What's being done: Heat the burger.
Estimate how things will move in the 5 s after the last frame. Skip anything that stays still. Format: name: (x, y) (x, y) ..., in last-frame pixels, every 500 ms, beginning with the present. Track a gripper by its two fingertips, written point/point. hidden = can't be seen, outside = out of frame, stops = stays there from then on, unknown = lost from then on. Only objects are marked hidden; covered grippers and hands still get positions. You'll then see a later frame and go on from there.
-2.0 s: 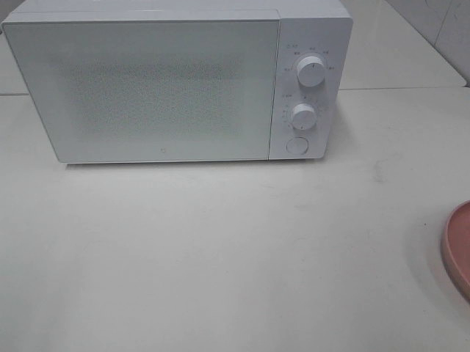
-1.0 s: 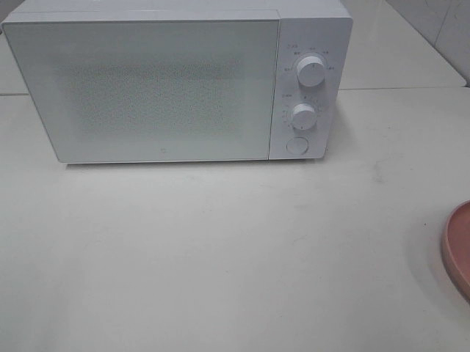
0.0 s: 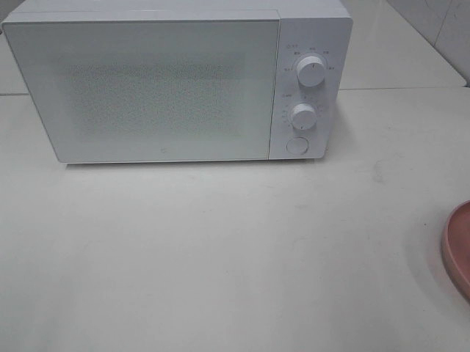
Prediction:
black robot gripper: outside outside (459, 66)/(464, 69) (435, 91)/(445, 92) (385, 104)/(393, 106) (346, 120)/(352, 122) (323, 141)/(329, 142) (308, 156)/(314, 158) (316, 148)/(321, 150) (325, 148)/(328, 153) (329, 158)/(330, 165)

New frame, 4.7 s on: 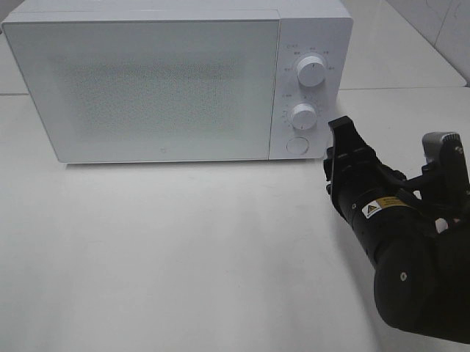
white microwave door: (151, 90) (151, 90) (151, 90) (151, 90) (151, 90) (151, 90) (151, 90) (151, 90) (151, 92) (137, 122) (101, 152)
black robot gripper: (329, 150)/(330, 156) (329, 163)/(330, 170) (328, 171)/(328, 177) (317, 157)/(318, 164) (297, 159)/(298, 165) (297, 154)/(298, 160) (297, 150)/(298, 156) (296, 146)/(297, 151) (296, 143)/(297, 149) stops

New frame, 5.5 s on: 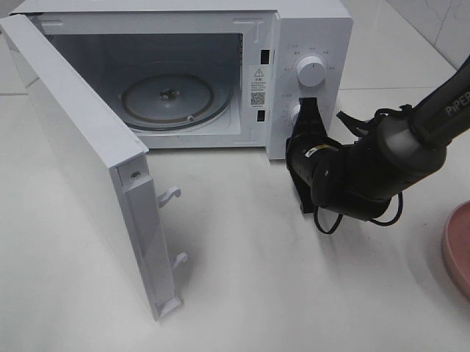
black robot gripper: (293, 140)/(294, 146) (295, 150)/(296, 156) (278, 172)/(281, 178) (297, 204)/(299, 210) (350, 233)/(354, 239) (401, 243)/(413, 245) (421, 254)/(451, 244) (414, 268)/(461, 247) (407, 276)/(461, 249) (435, 271)/(455, 258) (454, 269)/(464, 260)

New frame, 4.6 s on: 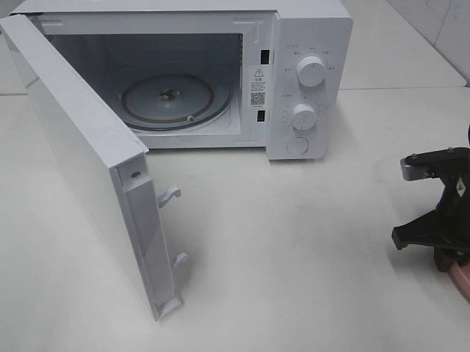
pink plate: (469, 255) (469, 244) (469, 227) hidden hidden (469, 198) (465, 199) (425, 200) (382, 199) (364, 203) (347, 202)
burger: hidden hidden hidden hidden hidden (469, 158) (458, 159) (414, 160) (357, 164) (332, 168) (312, 170)
black robot gripper: (442, 270)/(453, 260) (457, 269)/(466, 260) (463, 265)/(469, 257) (469, 255)/(469, 246) (469, 238)/(469, 228) (469, 220)/(469, 207) (469, 199)/(469, 184) (454, 190)/(456, 175) (414, 188)/(415, 174) (393, 190)/(394, 175) (378, 183)/(379, 168)

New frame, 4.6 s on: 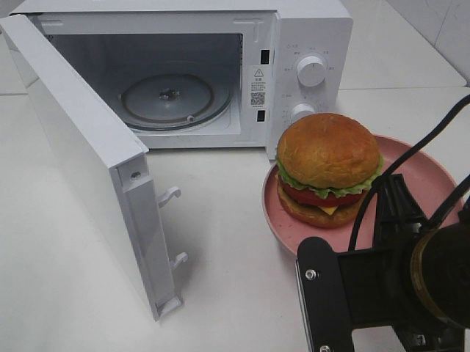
pink plate: (361, 205) (343, 201) (325, 197) (311, 181) (302, 163) (281, 154) (252, 147) (225, 141) (206, 132) (189, 132) (178, 120)
burger: (328, 169) (308, 170) (288, 171) (276, 157) (269, 139) (251, 129) (225, 122) (201, 115) (184, 109) (164, 111) (152, 100)
black robot gripper: (391, 190)/(391, 175) (375, 181)/(376, 167) (359, 172)/(360, 158) (350, 146)/(351, 133) (346, 121)/(347, 108) (327, 110)/(327, 98) (297, 105)/(297, 93) (266, 100)/(266, 88) (243, 92)/(243, 81) (218, 94)/(218, 84) (205, 84)/(205, 75)

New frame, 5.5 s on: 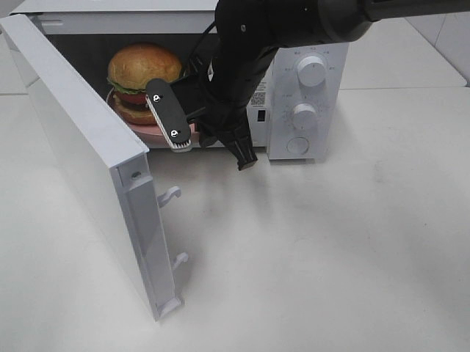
pink plate: (169, 104) (178, 92) (181, 91) (178, 86) stops
burger: (145, 84) (154, 73) (157, 70) stops
black robot gripper: (194, 71)/(194, 62) (189, 69)/(189, 60) (187, 70)/(187, 62) (184, 67)/(184, 58) (184, 71)/(184, 54) (194, 88)/(194, 49) (211, 110)/(211, 41) (238, 131)/(244, 36) (272, 147)/(288, 53) (307, 162)/(331, 70) (348, 182)/(381, 87)

